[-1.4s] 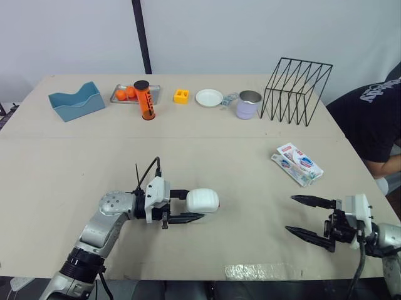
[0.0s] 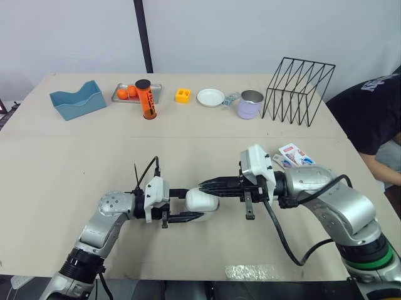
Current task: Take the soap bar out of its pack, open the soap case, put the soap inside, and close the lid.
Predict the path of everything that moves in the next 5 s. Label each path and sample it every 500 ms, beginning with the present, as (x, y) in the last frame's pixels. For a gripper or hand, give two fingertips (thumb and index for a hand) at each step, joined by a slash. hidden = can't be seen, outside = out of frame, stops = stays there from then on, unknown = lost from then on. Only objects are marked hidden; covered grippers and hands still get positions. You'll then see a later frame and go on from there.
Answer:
white soap case: (202, 204) (201, 204) (200, 204) (199, 205) (200, 205) (199, 205) (197, 203) (190, 198) (190, 206) stops
left gripper: (204, 214)/(203, 195) (204, 214)/(203, 195) (204, 214)/(202, 195) (203, 214)/(201, 196) (202, 214)/(201, 196) (202, 214)/(201, 196) (201, 211)/(199, 195) (195, 200)/(193, 193) (196, 203)/(194, 204) (196, 205)/(195, 208) (196, 206)/(194, 206)
right gripper: (199, 189)/(199, 185) (200, 196)/(199, 192) (200, 199)/(200, 195) (199, 199)/(198, 196) (210, 195)/(209, 188) (237, 209)/(236, 186) (243, 225)/(241, 190) (242, 219)/(240, 184) (240, 217)/(239, 182) (239, 219)/(238, 184) (239, 221)/(237, 185)
human hand: outside outside (397, 187)/(394, 195) (370, 141)/(369, 147) (371, 141)/(371, 148) (386, 152)/(384, 157) outside (392, 148)/(388, 159) outside outside outside

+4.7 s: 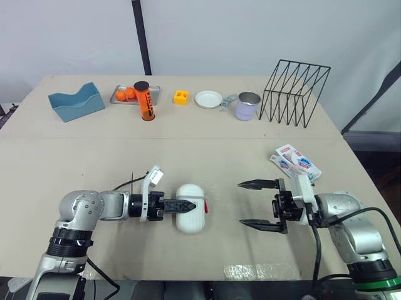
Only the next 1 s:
left gripper: (196, 206)/(194, 208) (196, 207)/(194, 205) (173, 204)/(163, 192)

